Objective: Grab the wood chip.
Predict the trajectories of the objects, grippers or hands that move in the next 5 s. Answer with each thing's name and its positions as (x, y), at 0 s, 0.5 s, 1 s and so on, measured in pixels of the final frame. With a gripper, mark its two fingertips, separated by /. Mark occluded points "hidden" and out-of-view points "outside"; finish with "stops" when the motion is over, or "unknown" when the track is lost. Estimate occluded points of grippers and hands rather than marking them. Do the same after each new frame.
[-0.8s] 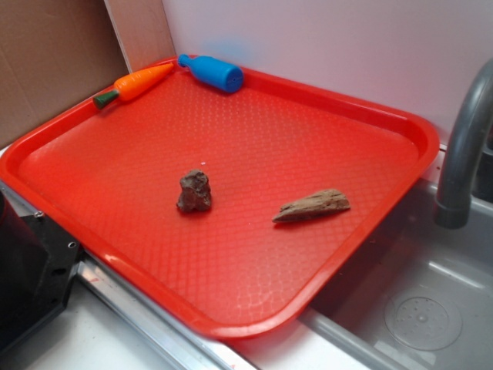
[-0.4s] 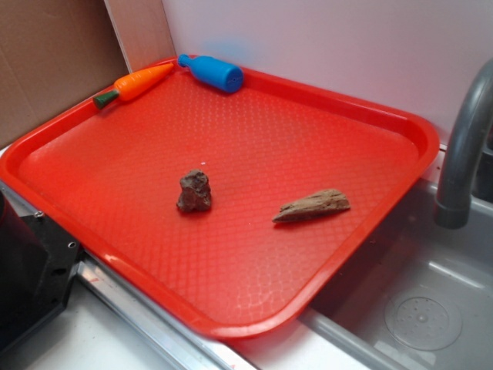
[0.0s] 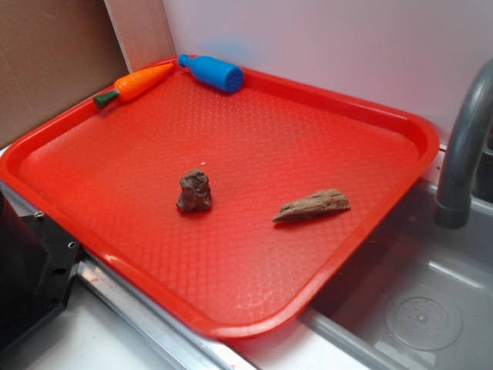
brown wood chip: (314, 206) (314, 206) (314, 206) (314, 206) (314, 206) (314, 206) (314, 206) (314, 206) (307, 208) (219, 132) (104, 8)
robot's right gripper: outside outside (100, 66)/(130, 94) (207, 144)/(227, 186) (255, 164)/(273, 210) (256, 164)/(273, 210) (279, 186)/(294, 232) (318, 201)/(335, 245) (320, 210)/(331, 236) (248, 147)/(259, 165) (116, 20)/(135, 23)

